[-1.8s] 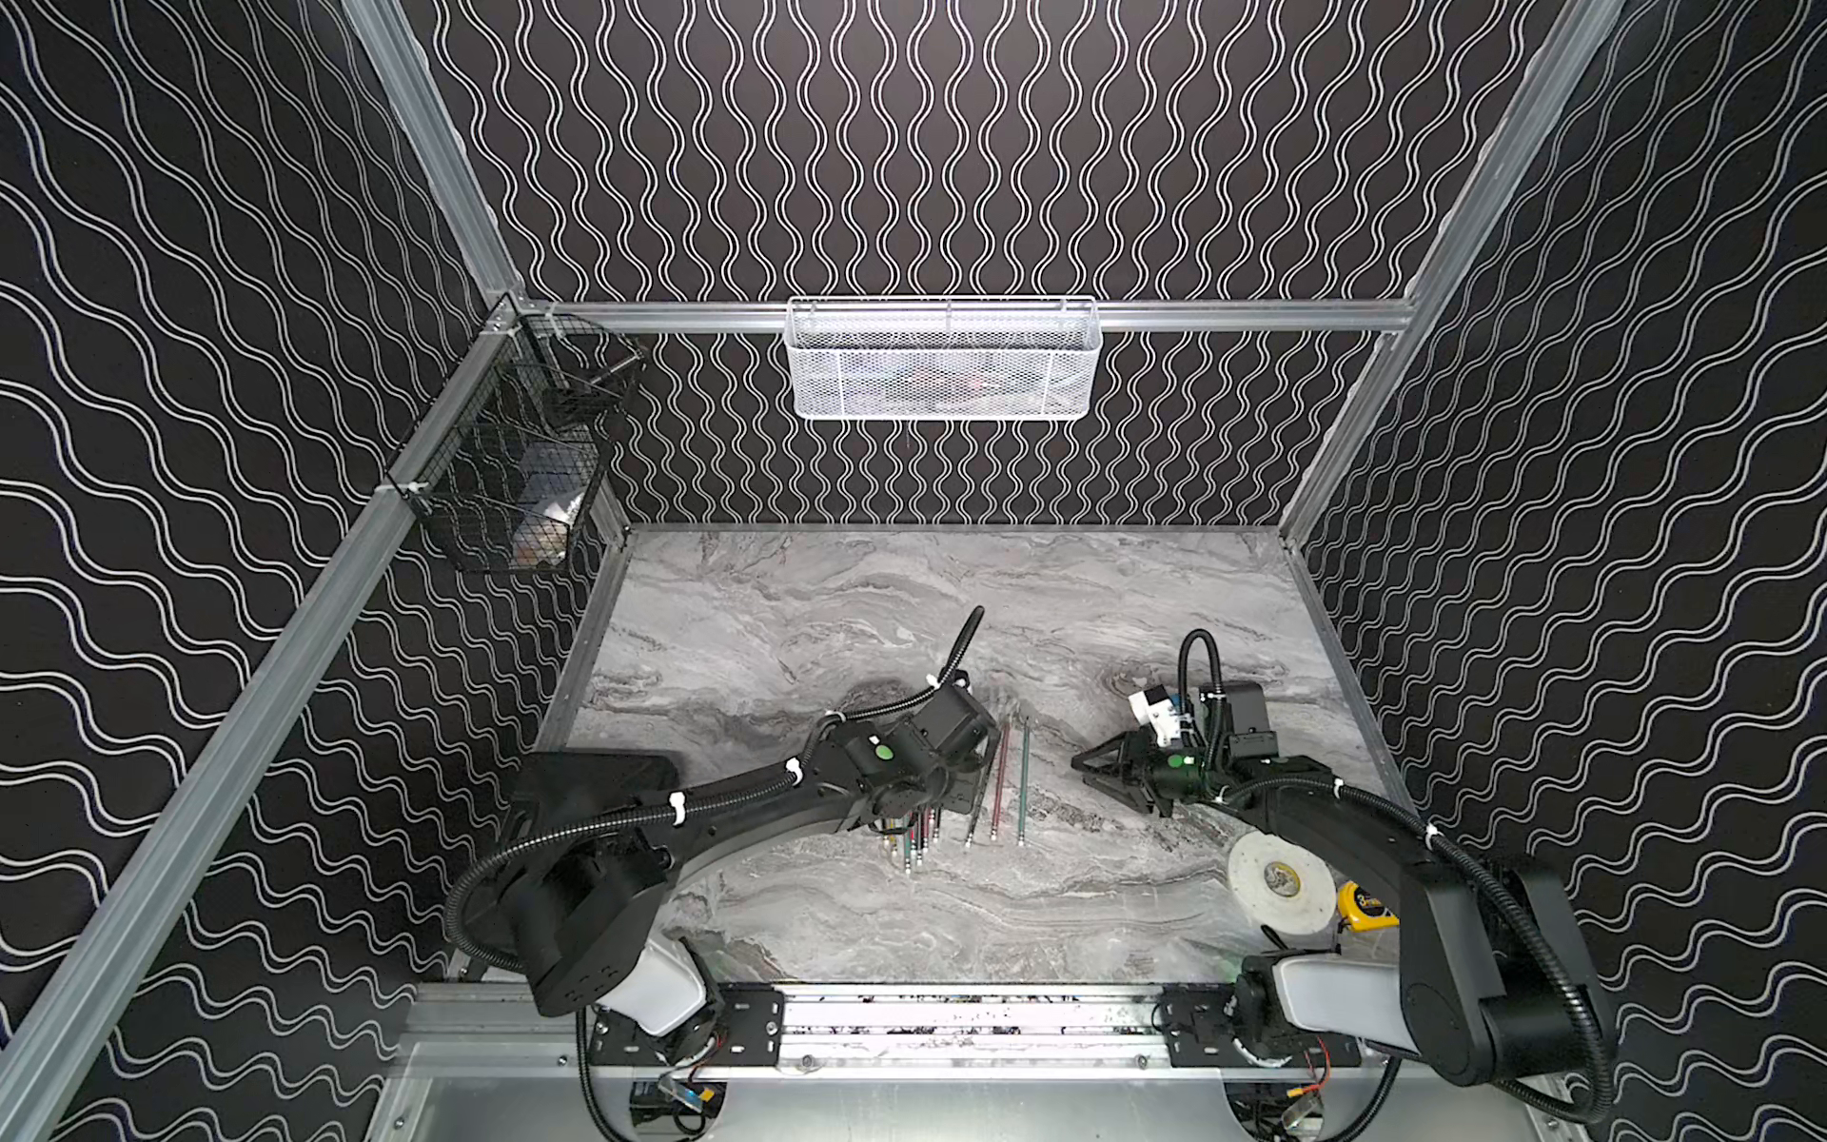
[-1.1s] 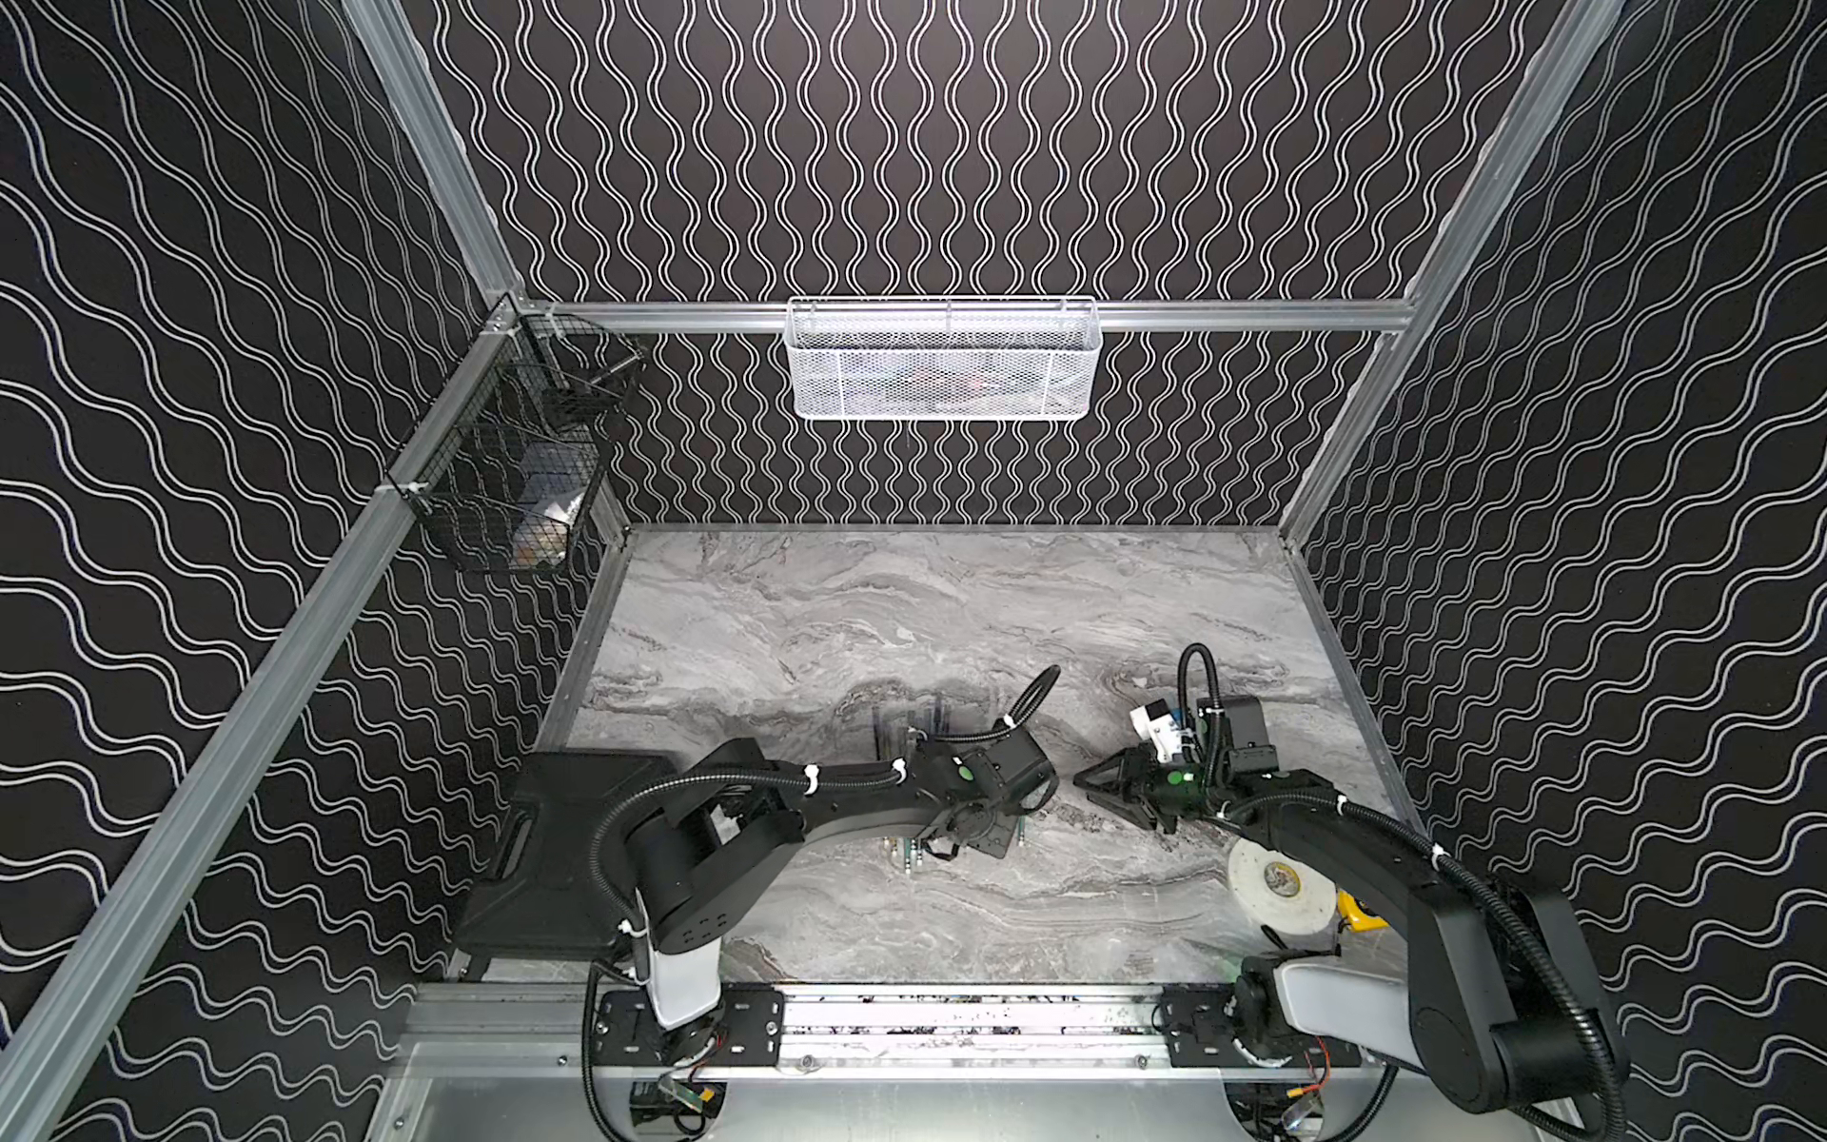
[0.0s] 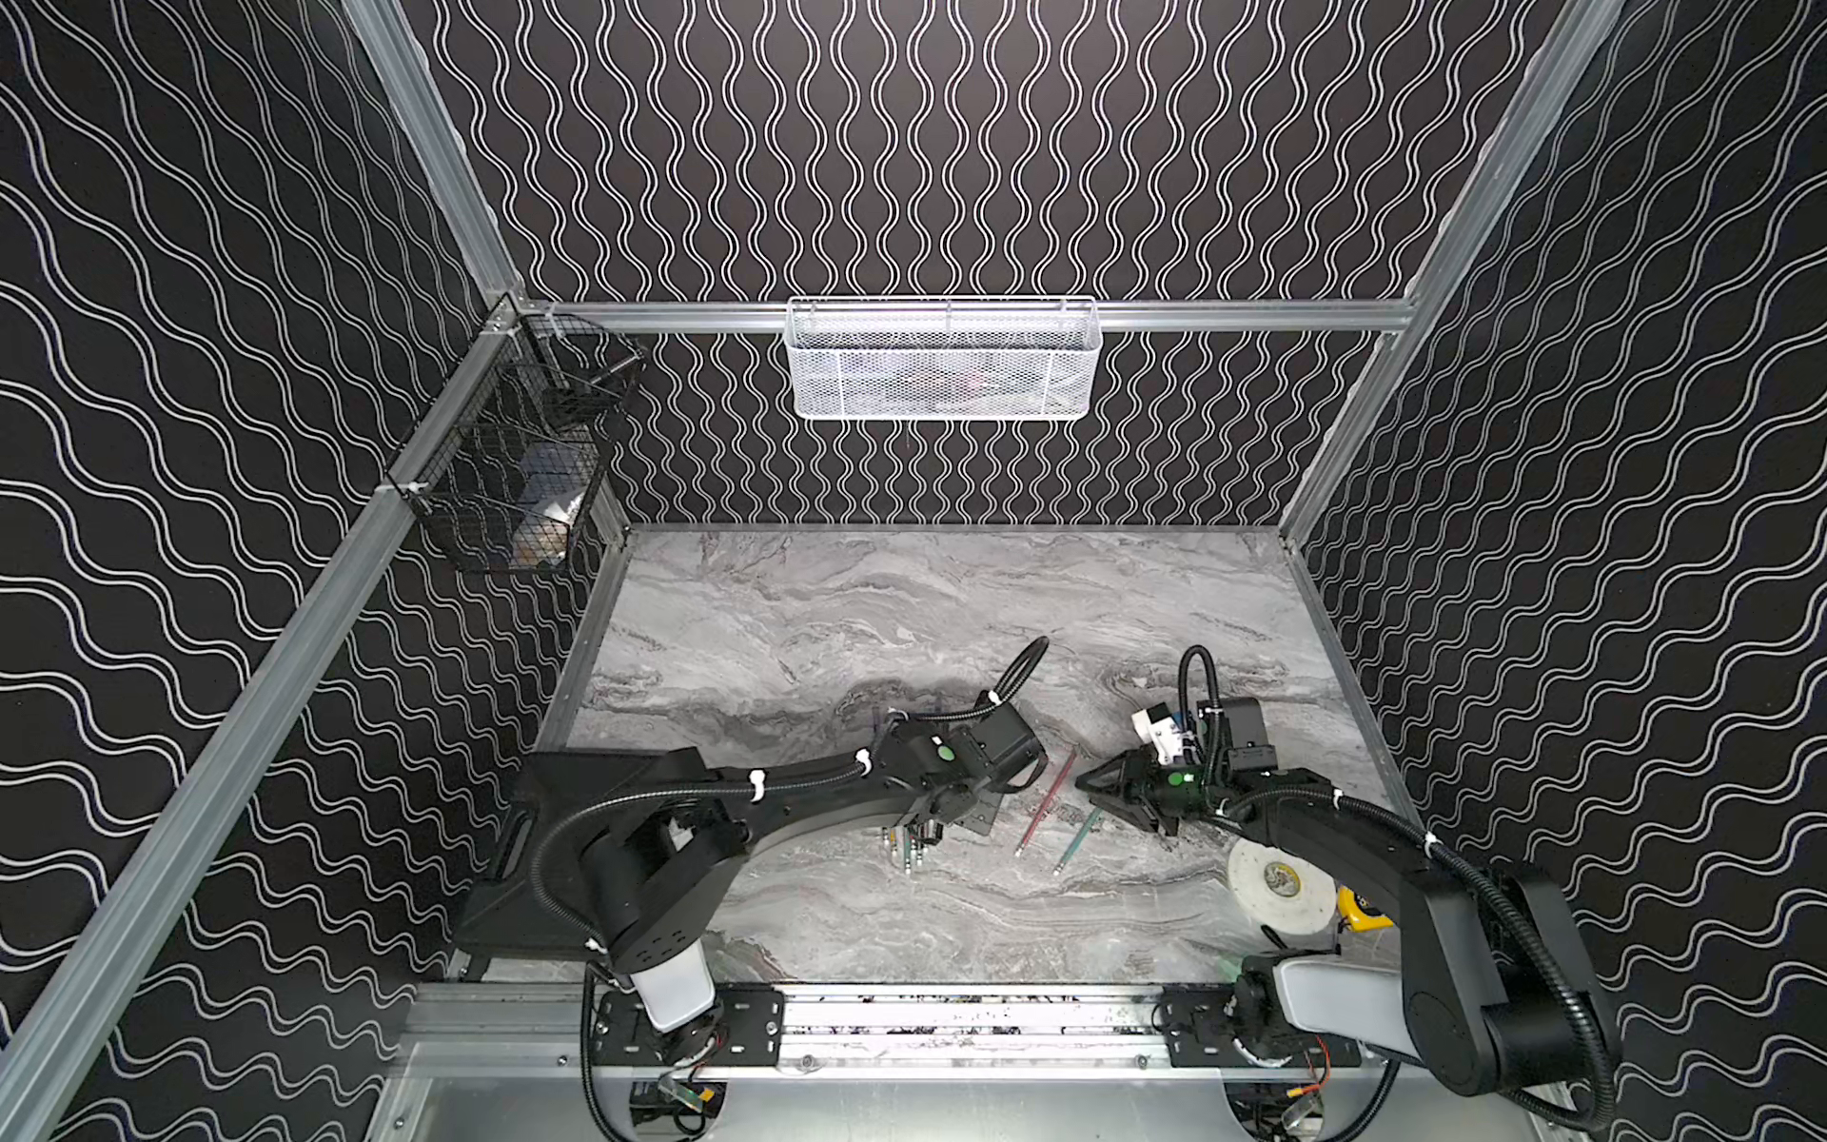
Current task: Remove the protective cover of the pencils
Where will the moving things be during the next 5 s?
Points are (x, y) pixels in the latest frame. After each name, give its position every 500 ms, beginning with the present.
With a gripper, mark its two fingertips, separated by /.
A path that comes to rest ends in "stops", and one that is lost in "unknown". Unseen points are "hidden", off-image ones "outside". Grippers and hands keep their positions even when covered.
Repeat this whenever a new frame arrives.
red pencil: (1045, 802) (1070, 819) (1099, 828) (1111, 838) (1122, 849) (1133, 859) (1131, 861) (1124, 860) (1090, 842) (1064, 829) (1054, 827)
teal pencil: (1085, 828) (1128, 854) (1162, 876) (1153, 873) (1145, 869) (1136, 865) (1134, 867) (1128, 866) stops
robot's left gripper: (960, 790)/(963, 792) (961, 771)/(965, 772) (959, 770)/(962, 772) (938, 762)/(942, 764) (937, 763)/(941, 765) (936, 763)/(940, 765) (936, 762)/(941, 764) (939, 759)/(943, 761) (938, 761)/(942, 762) (956, 784)/(959, 786) (989, 804)/(992, 806)
robot's right gripper: (1079, 783)/(1090, 796) (1115, 784)/(1132, 801) (1190, 849)/(1214, 872) (1177, 852)/(1200, 874) (1137, 796)/(1157, 817) (1128, 791)/(1148, 812) (1124, 793)/(1144, 813) (1133, 816)/(1154, 837) (1098, 789)/(1116, 810) (1111, 764)/(1132, 781) (1073, 717)/(1082, 731)

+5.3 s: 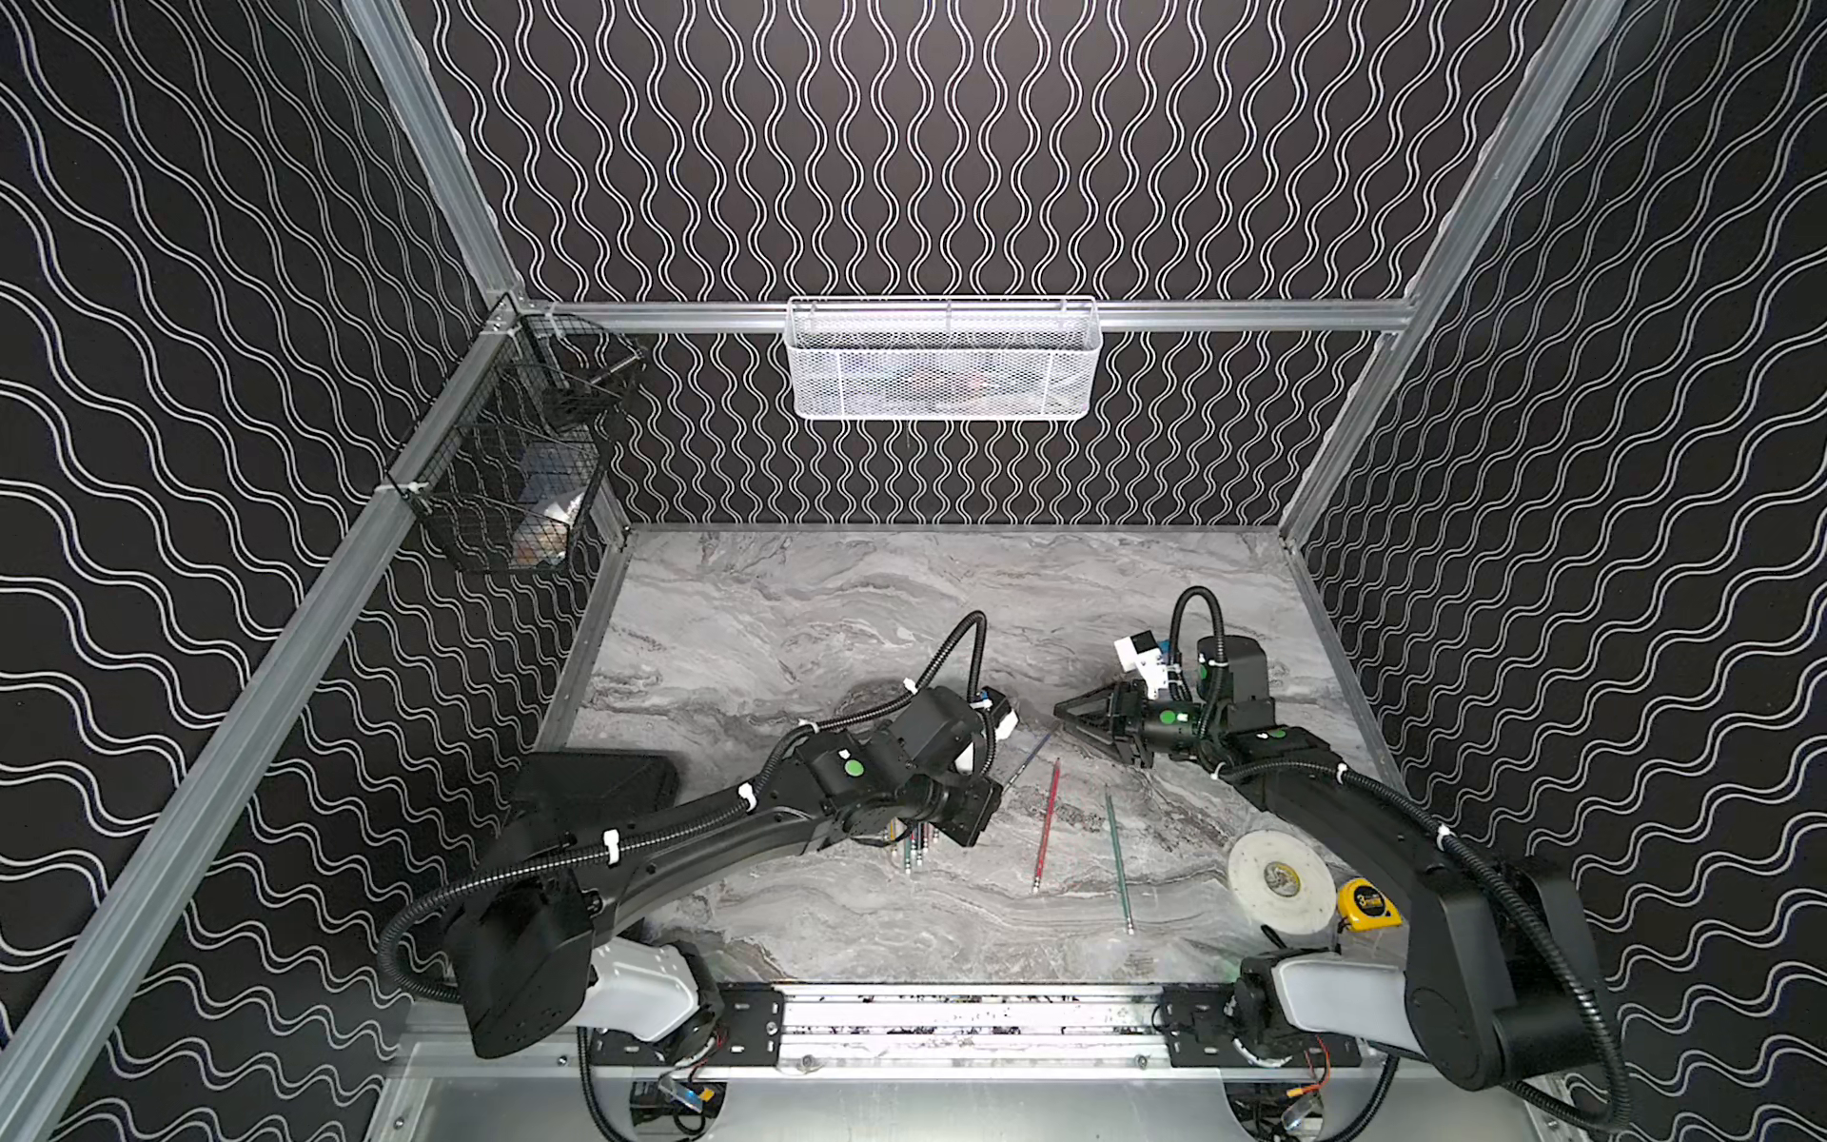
black pencil: (1011, 777) (1010, 773) (1009, 772) (1008, 771) (1007, 773) (1005, 777) (998, 786) (996, 781) (996, 791) (992, 807) (992, 814)
robot's left gripper: (995, 803)/(998, 805) (995, 801)/(999, 803) (993, 793)/(1006, 801) (987, 794)/(999, 802) (992, 799)/(995, 801) (997, 799)/(999, 801) (972, 829)/(975, 831) (987, 811)/(990, 812) (989, 821)/(991, 822) (988, 833)/(990, 834) (987, 850)/(990, 851)
robot's right gripper: (1056, 711)/(1063, 724) (1047, 709)/(1049, 711) (1049, 704)/(1050, 706) (1045, 703)/(1046, 705) (1045, 704)/(1046, 706) (1066, 706)/(1067, 708) (1138, 660)/(1140, 662) (1187, 732)/(1190, 735) (1208, 748)/(1210, 751) (1212, 748)/(1214, 751) (1185, 742)/(1187, 745)

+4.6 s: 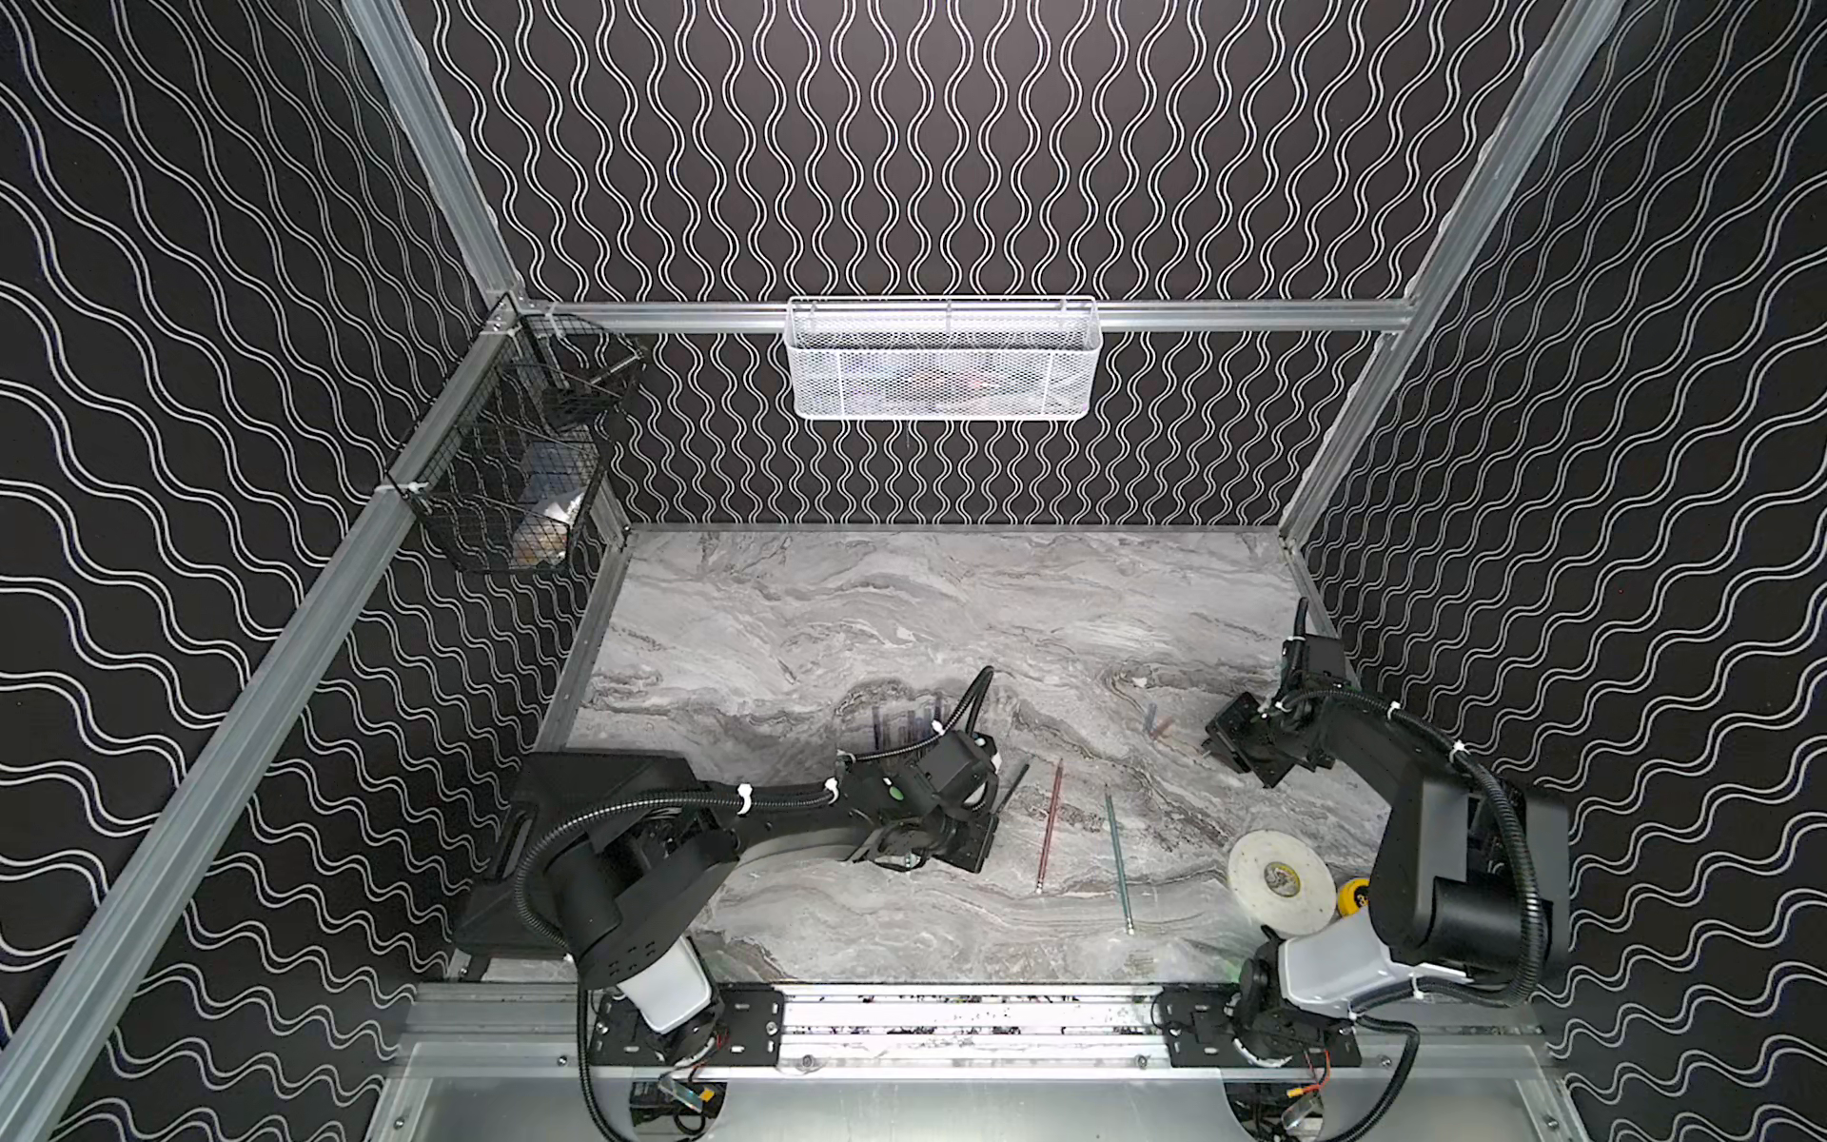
black pencil: (991, 811) (993, 815) (1001, 818) (1025, 828) stops
robot's left gripper: (983, 844)/(986, 845) (987, 851)/(990, 852) (997, 852)/(1001, 853) (993, 853)/(1006, 855) (1001, 822)/(1014, 825) (941, 785)/(958, 789) (938, 787)/(957, 791) (937, 792)/(955, 797) (945, 790)/(950, 791) (948, 777)/(951, 778) (957, 739)/(958, 739)
robot's right gripper: (1208, 746)/(1211, 749) (1182, 740)/(1184, 742) (1175, 743)/(1178, 748) (1170, 735)/(1177, 748) (1172, 727)/(1180, 741) (1173, 717)/(1186, 732) (1175, 737)/(1190, 753) stops

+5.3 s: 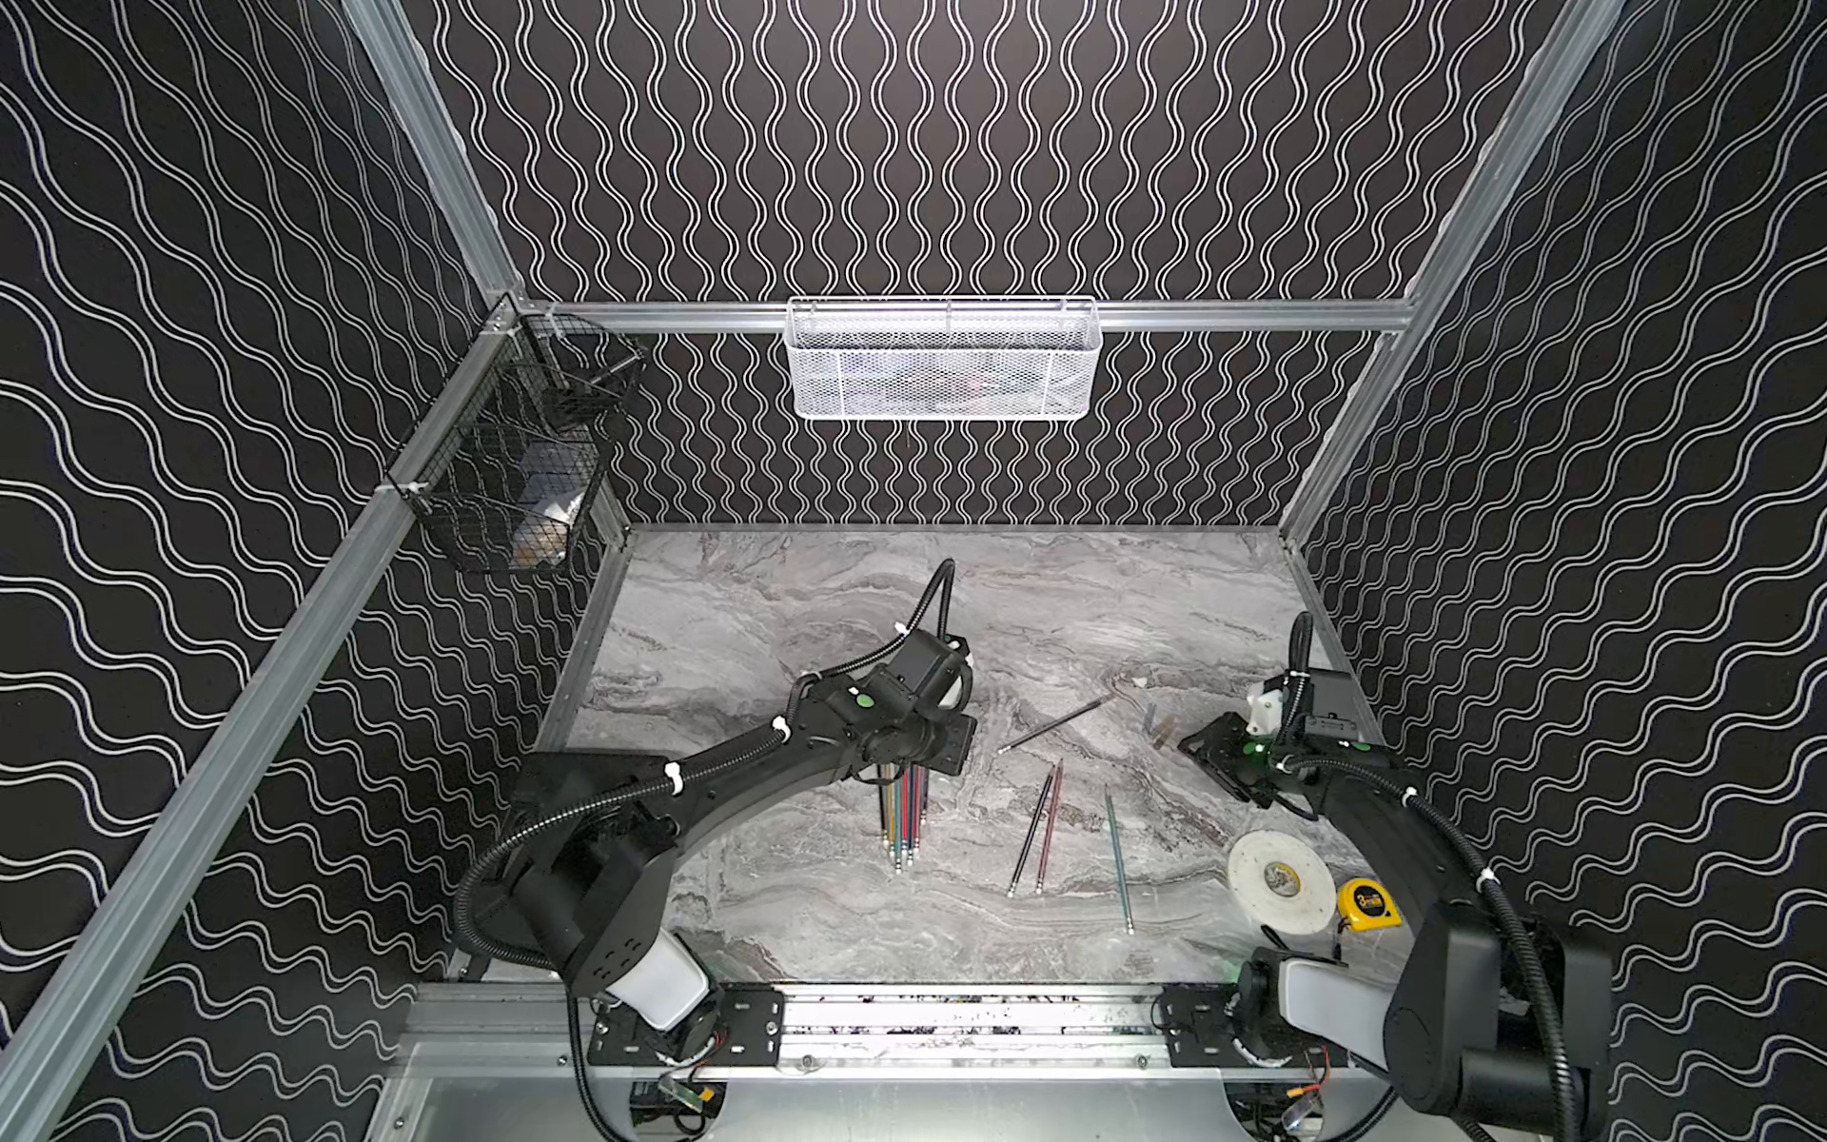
dark blue pencil: (1062, 719) (1073, 746) (1076, 751) (1076, 751) (1078, 751) (1068, 742) (1022, 729) (992, 736) (993, 734) (998, 733) (1015, 717)
robot's left gripper: (957, 742)/(957, 742) (917, 728)/(935, 731) (987, 731)/(1005, 739) (1044, 744)/(1065, 773) (1071, 751)/(1087, 777) (1077, 744)/(1084, 755) (1030, 717)/(1031, 718) (1009, 717)/(1011, 719) (1015, 725)/(1017, 727) (1013, 725)/(1015, 726) (990, 737)/(1005, 750)
robot's right gripper: (1182, 745)/(1200, 761) (1169, 741)/(1187, 759) (1140, 746)/(1154, 766) (1151, 731)/(1165, 750) (1154, 743)/(1169, 763) (1157, 742)/(1172, 761) (1158, 744)/(1172, 763) (1129, 719)/(1142, 743) (1053, 676)/(1065, 698) (1033, 674)/(1033, 675) (1047, 652)/(1048, 655)

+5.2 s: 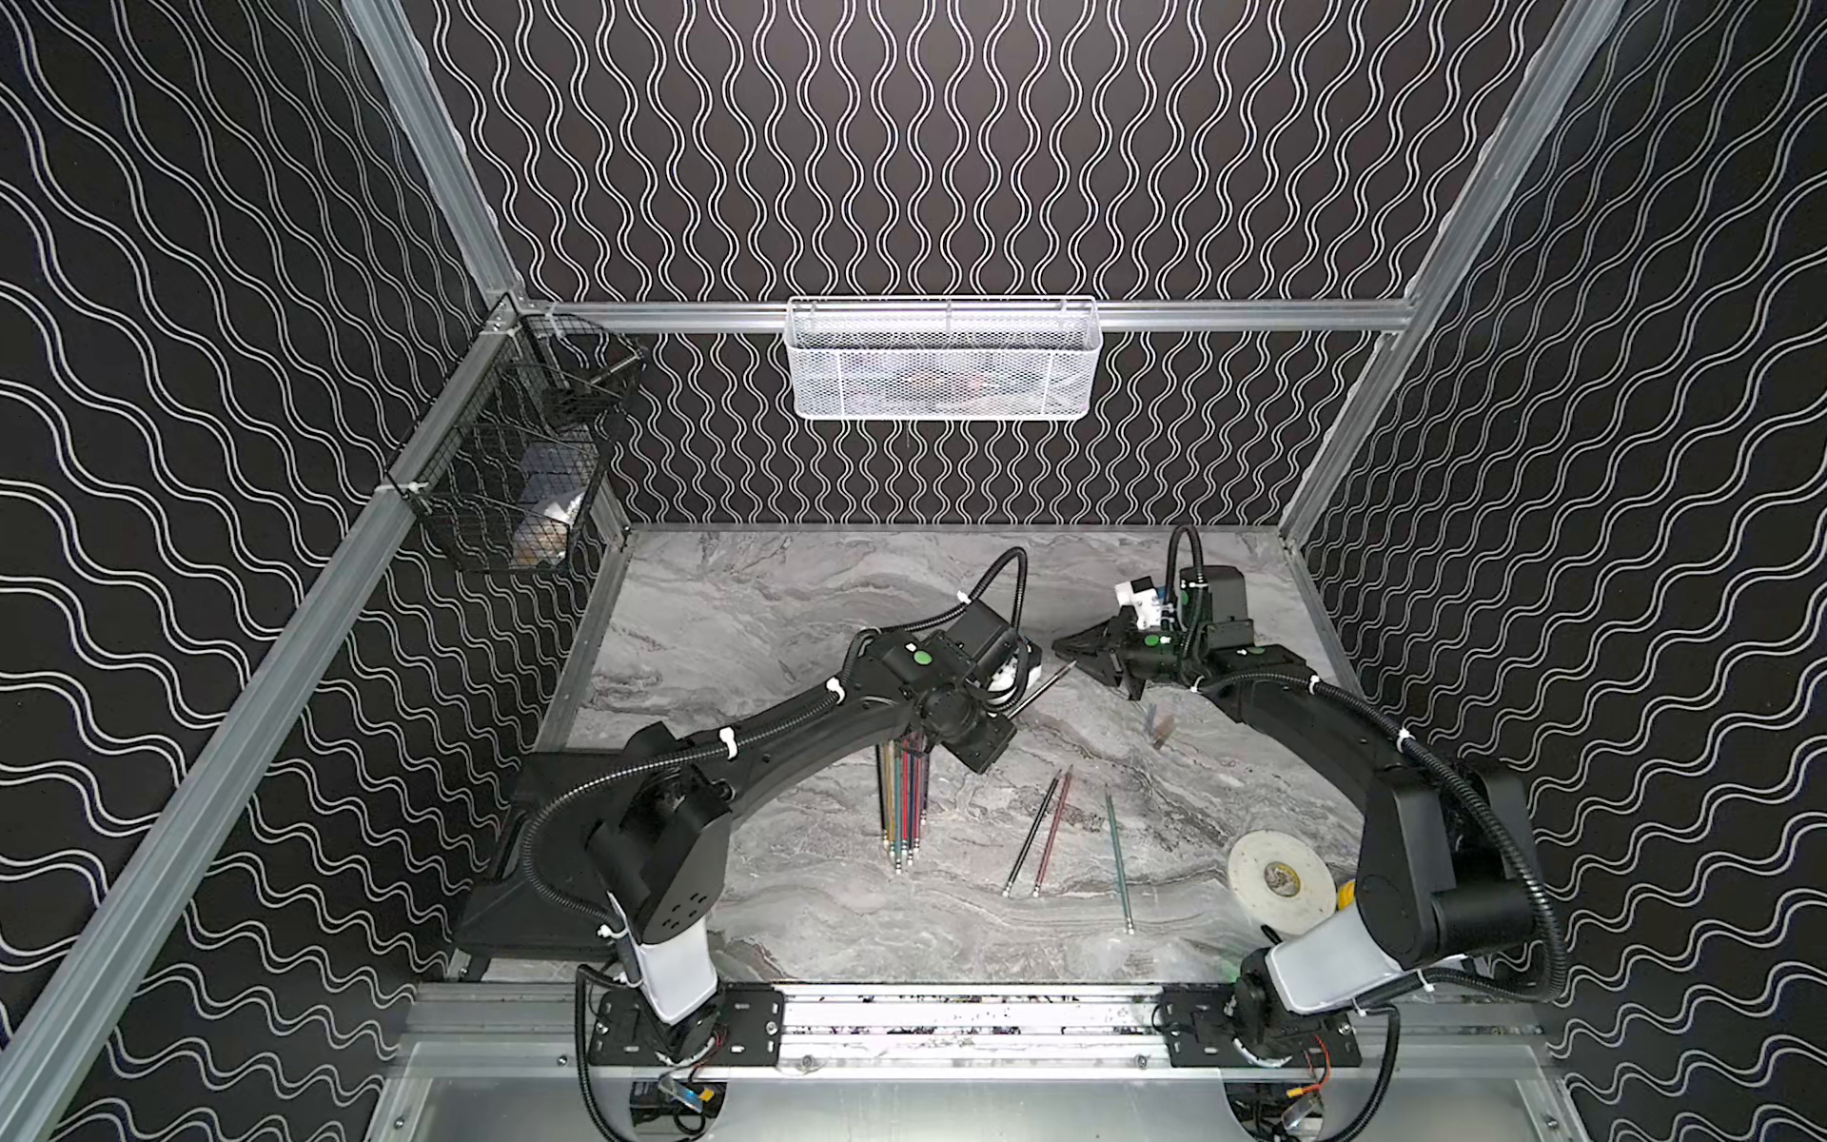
dark blue pencil: (1025, 705) (1025, 705) (1024, 706) (1019, 711) (1013, 722) (1005, 743) (1000, 763) (1002, 781) (1013, 802) (1018, 811) (1023, 819)
robot's left gripper: (986, 741)/(998, 752) (996, 743)/(999, 746) (993, 748)/(996, 751) (984, 755)/(987, 758) (988, 752)/(991, 755) (982, 769)/(985, 772) (977, 802)/(980, 805) (989, 820)/(992, 822) (997, 839)/(1001, 841) (999, 840)/(1008, 845) (999, 823)/(1010, 829)
robot's right gripper: (1055, 647)/(1056, 650) (1057, 653)/(1059, 656) (1058, 649)/(1059, 652) (1060, 649)/(1069, 664) (1057, 664)/(1058, 667) (1112, 646)/(1113, 649) (1174, 678)/(1176, 681) (1186, 744)/(1188, 747) stops

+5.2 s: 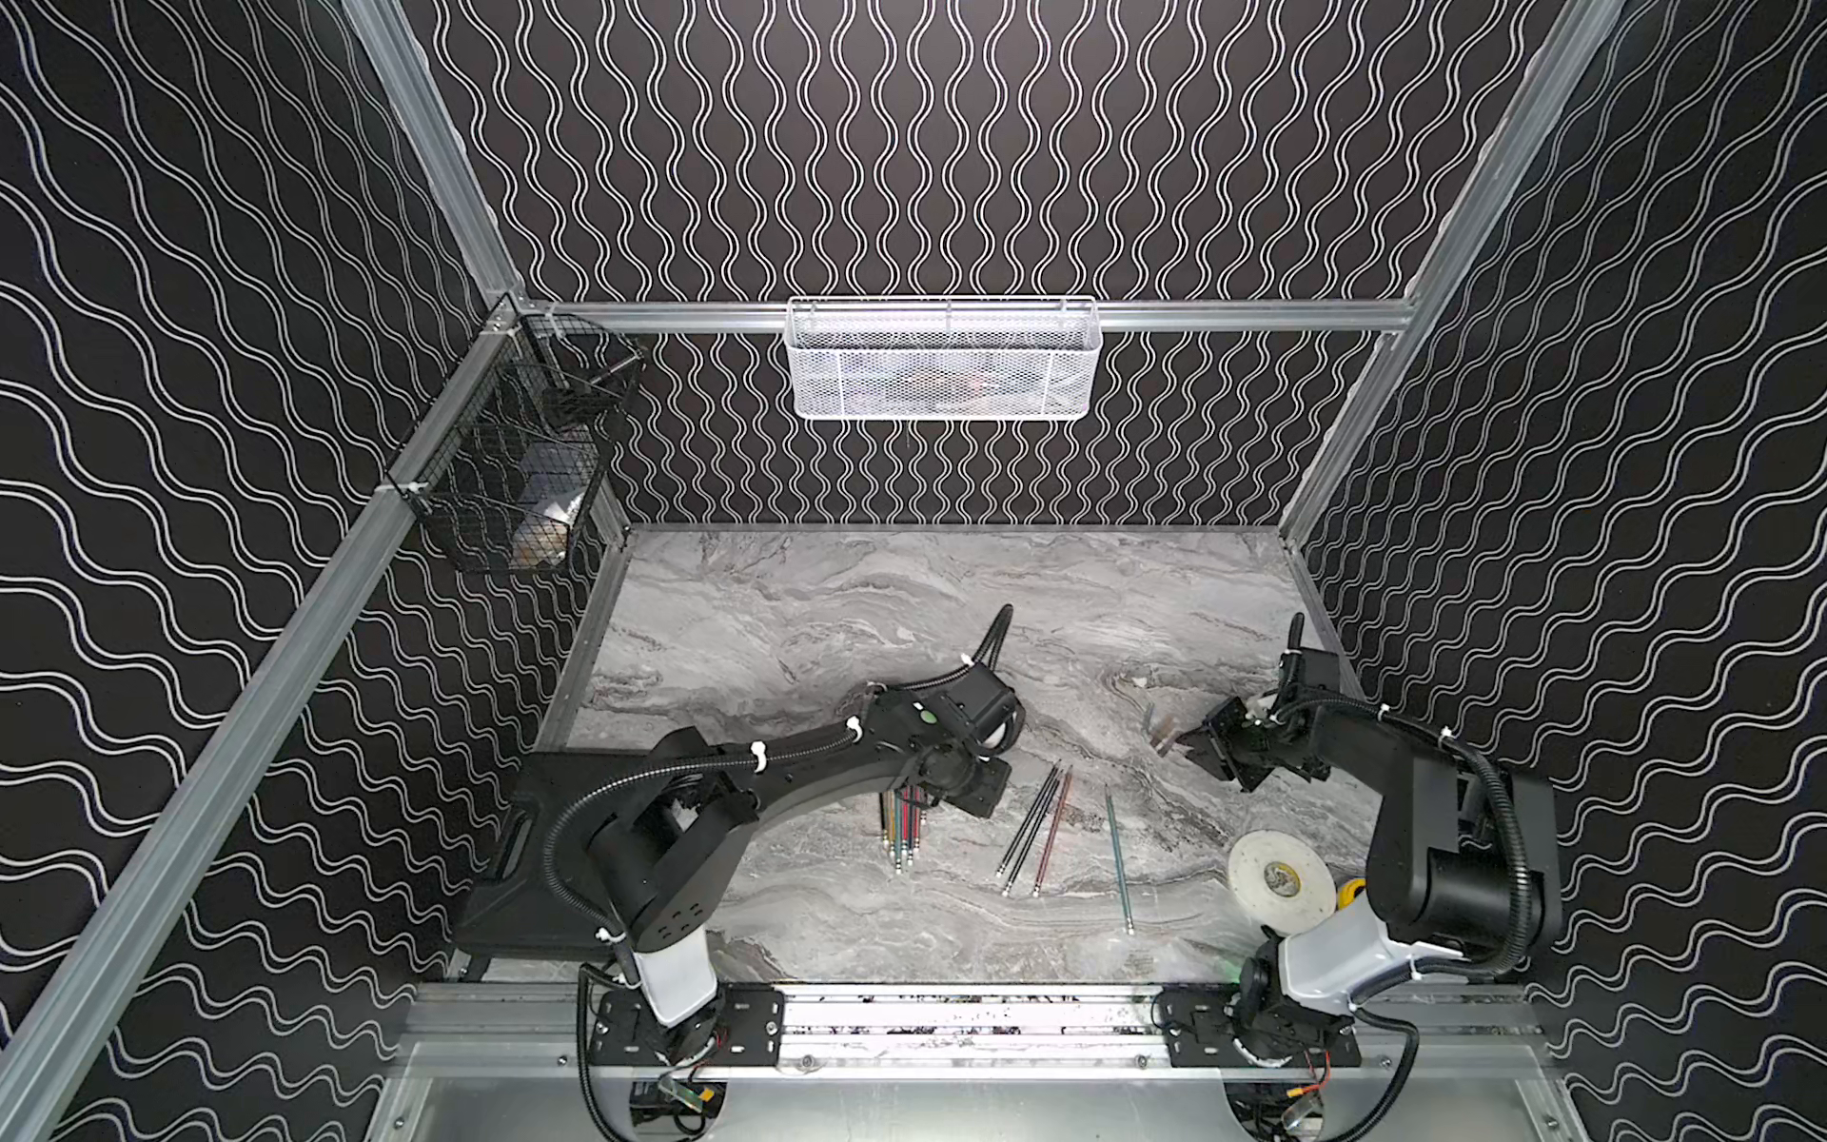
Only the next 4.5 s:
robot's left gripper: (977, 790)/(992, 798) (929, 775)/(945, 782) (919, 777)/(936, 784) (927, 781)/(943, 787) (930, 780)/(946, 787) (942, 770)/(958, 777) (942, 781)/(958, 788) (938, 787)/(953, 794) (944, 781)/(958, 787) (952, 778)/(954, 779)

